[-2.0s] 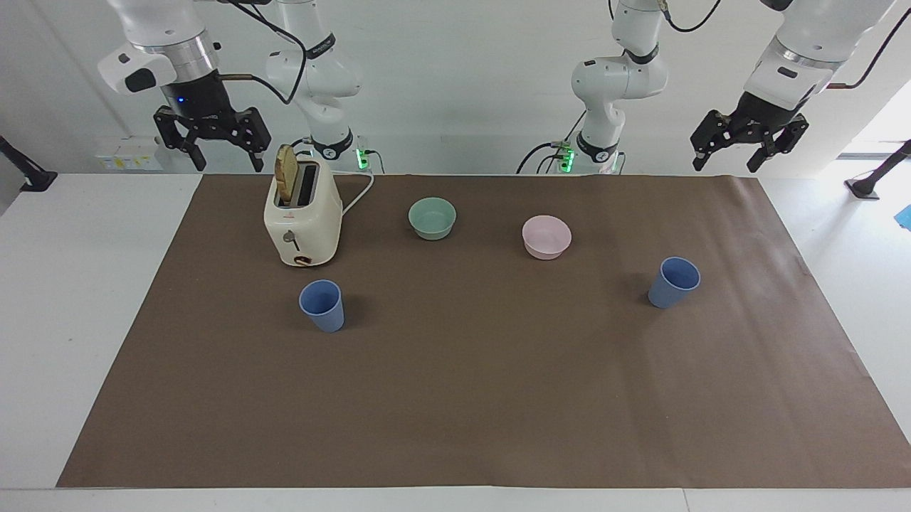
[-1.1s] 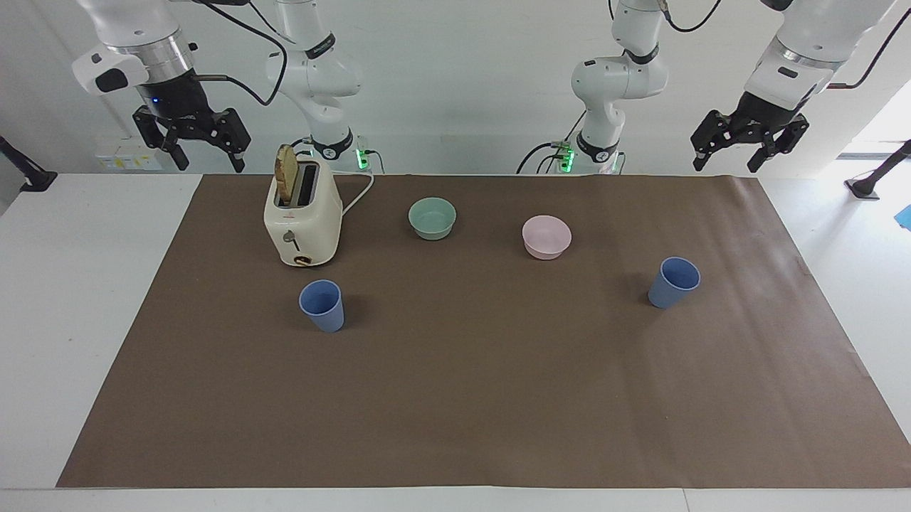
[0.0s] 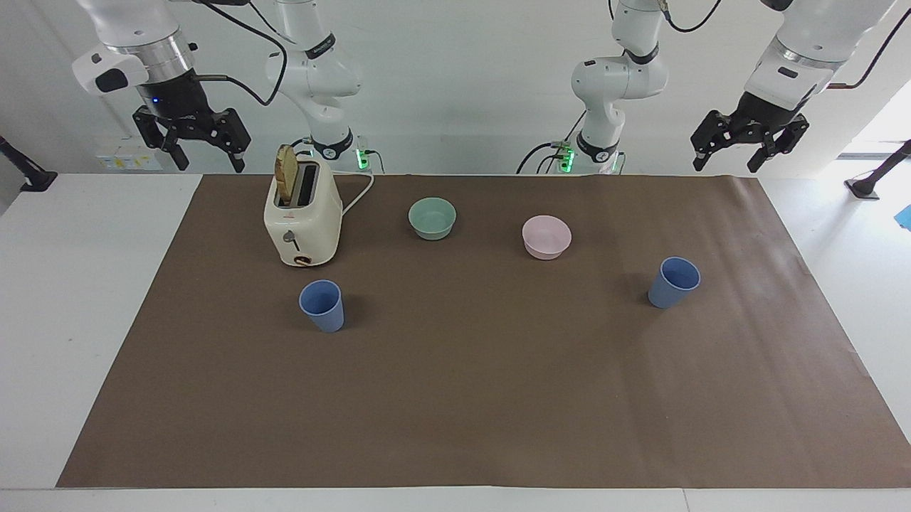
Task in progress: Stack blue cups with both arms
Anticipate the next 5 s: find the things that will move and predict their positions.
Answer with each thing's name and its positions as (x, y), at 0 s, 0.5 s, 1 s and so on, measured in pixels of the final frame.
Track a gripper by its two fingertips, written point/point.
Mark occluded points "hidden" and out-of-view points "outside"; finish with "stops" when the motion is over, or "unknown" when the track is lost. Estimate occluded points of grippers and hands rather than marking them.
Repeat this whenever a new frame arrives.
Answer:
blue cup: (673, 283) (673, 283) (673, 283) (673, 283) (673, 283) (673, 283) (673, 283) (673, 283) (683, 290) (634, 285) (518, 267)
robot's left gripper: (700, 167)/(751, 168) (700, 167)/(751, 168) (700, 167)/(751, 168) (700, 168)/(750, 169) (702, 224)/(748, 222) (697, 262)/(737, 260) (680, 269)/(718, 267) (685, 281)/(703, 279) (703, 286)/(704, 286) (648, 279)/(650, 279) (533, 263)/(535, 262)

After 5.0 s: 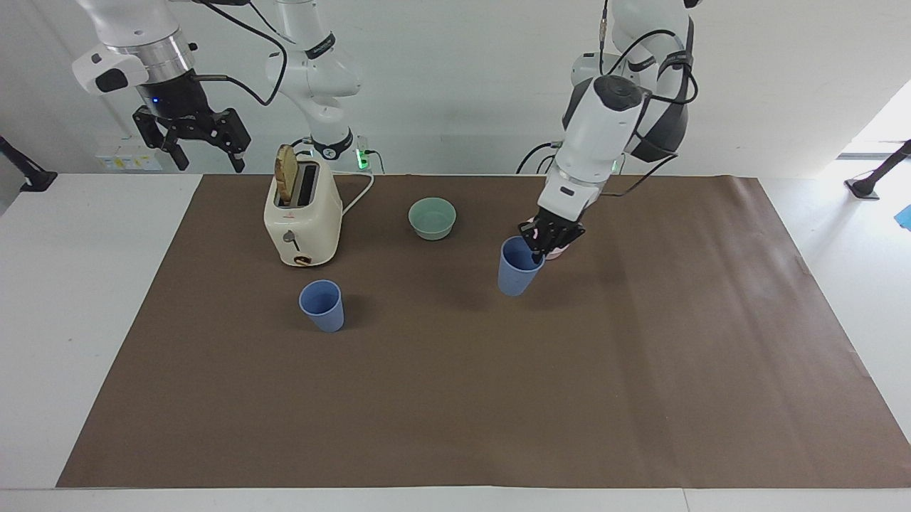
blue cup: (520, 266) (484, 286) (481, 296) stops
robot's left gripper: (536, 262)/(538, 262) (502, 283)/(504, 283) (497, 293)/(499, 293) (494, 299)/(522, 296) (562, 280)/(606, 277) (631, 258)/(678, 259) (675, 231)/(725, 235) (688, 195)/(741, 199) (694, 173)/(748, 176) (692, 171)/(745, 175) (690, 168)/(741, 171)
robot's right gripper: (187, 167)/(239, 170) (187, 167)/(239, 170) (187, 167)/(239, 170) (187, 167)/(239, 170) (189, 167)/(241, 170) (230, 231)/(278, 231) (258, 295)/(303, 294) (273, 299)/(316, 297) (281, 297)/(322, 295) (306, 308)/(323, 307) (318, 307)/(320, 307)

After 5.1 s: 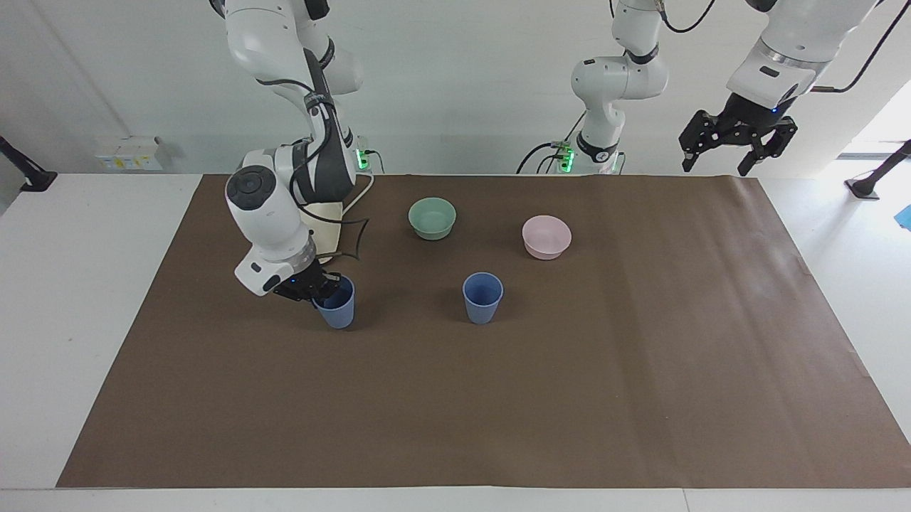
blue cup: (335, 302) (387, 273) (456, 255) (482, 270) (488, 276) (486, 280) (485, 280) (485, 284) (483, 293) stops
robot's right gripper: (319, 305)/(320, 305) (368, 275)/(370, 275) (436, 258)/(437, 258) (471, 272)/(472, 272) (469, 278)/(471, 278) (467, 283)/(469, 283) (467, 283)/(468, 283) (467, 282)/(468, 281) (455, 284)/(474, 282) (436, 283)/(479, 281) (385, 257)/(432, 258)

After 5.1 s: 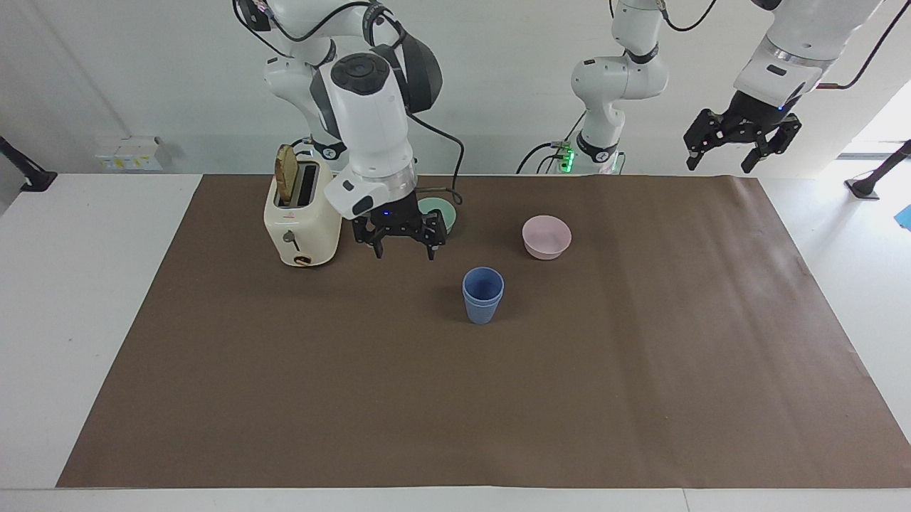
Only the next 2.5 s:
robot's right gripper: (379, 254)/(426, 256) (297, 231)/(349, 234) (229, 182)/(283, 187) (188, 157)/(240, 167) (173, 158)/(226, 167) (179, 163)/(232, 171)

